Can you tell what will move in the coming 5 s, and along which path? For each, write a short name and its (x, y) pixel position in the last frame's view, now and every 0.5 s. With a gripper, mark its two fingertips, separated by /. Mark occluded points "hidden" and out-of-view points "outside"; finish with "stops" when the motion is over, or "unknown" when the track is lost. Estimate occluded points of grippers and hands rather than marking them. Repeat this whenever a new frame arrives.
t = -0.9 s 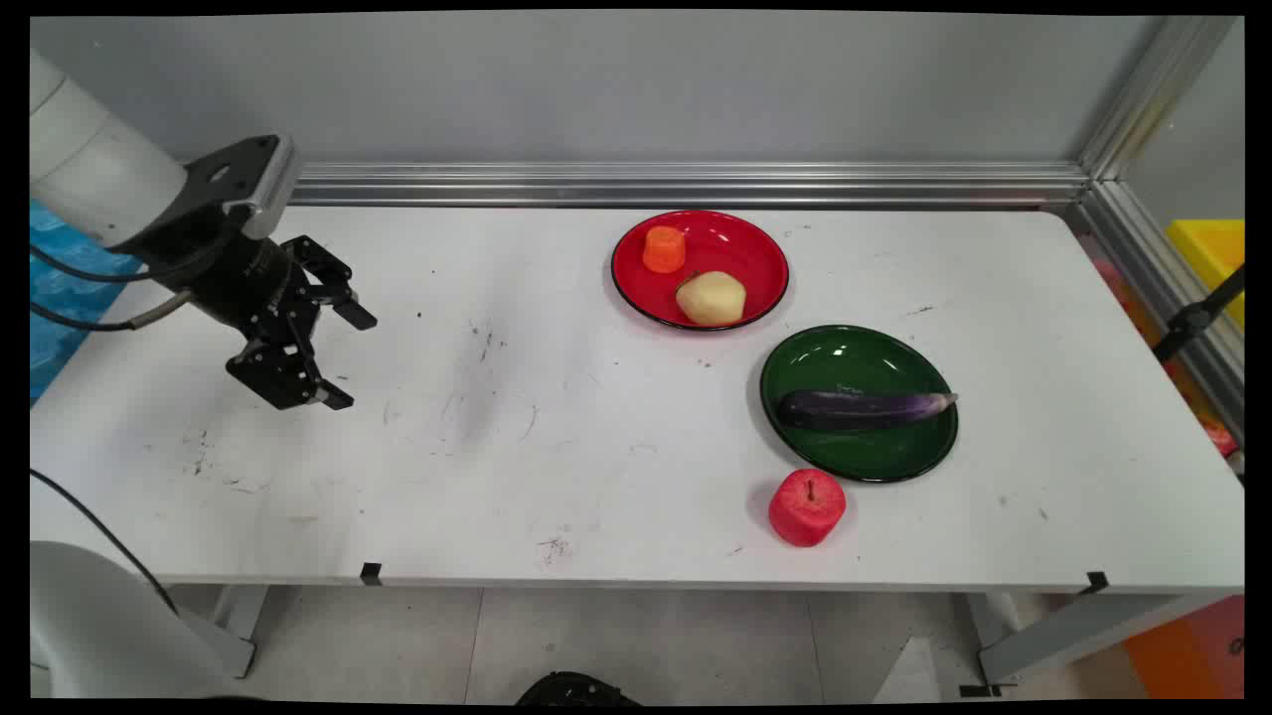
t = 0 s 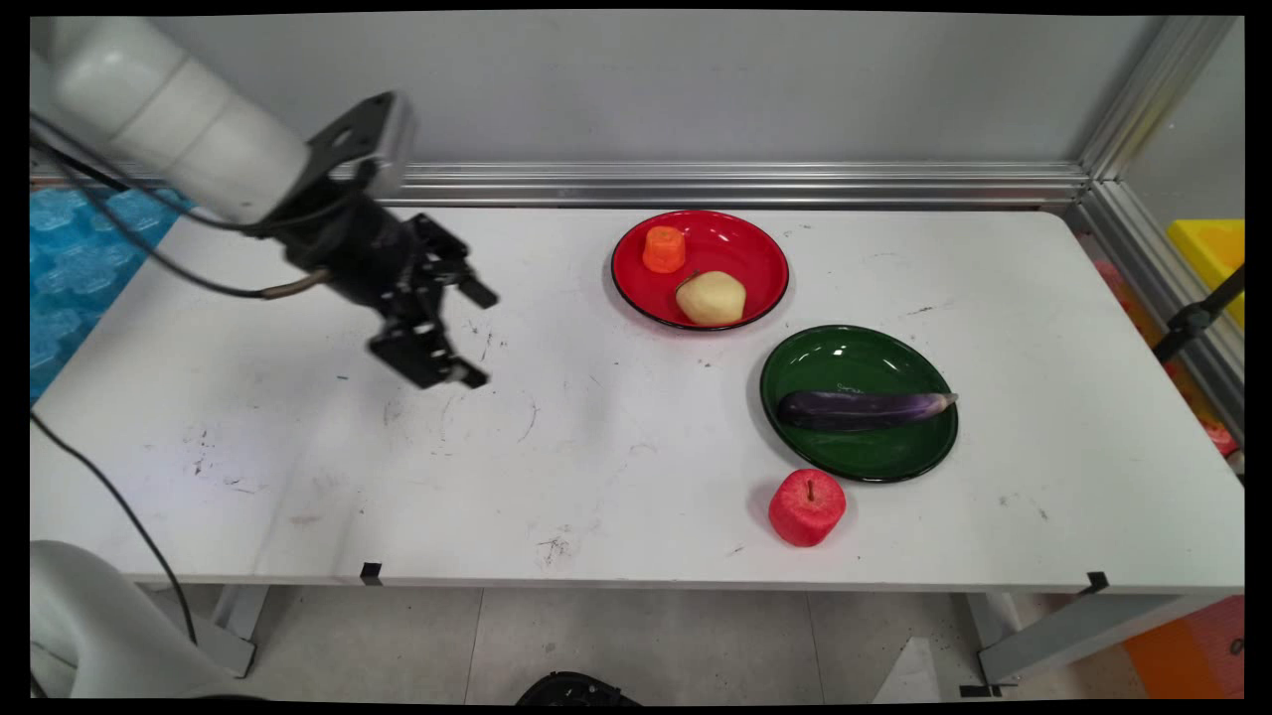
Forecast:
purple eggplant: (863, 409) (863, 409) (863, 409) (863, 409) (863, 409) (863, 409) (863, 408) (864, 397) (841, 361) (757, 344) (720, 355)
black robot gripper: (485, 381)/(495, 302) (606, 366)/(601, 289) (698, 371)/(687, 296) (788, 380)/(770, 307) (824, 404)/(808, 337) (845, 423)/(827, 364) (844, 426)/(836, 390) (842, 414)/(834, 379) (817, 377)/(811, 343) (729, 358)/(727, 327) (694, 369)/(693, 338)

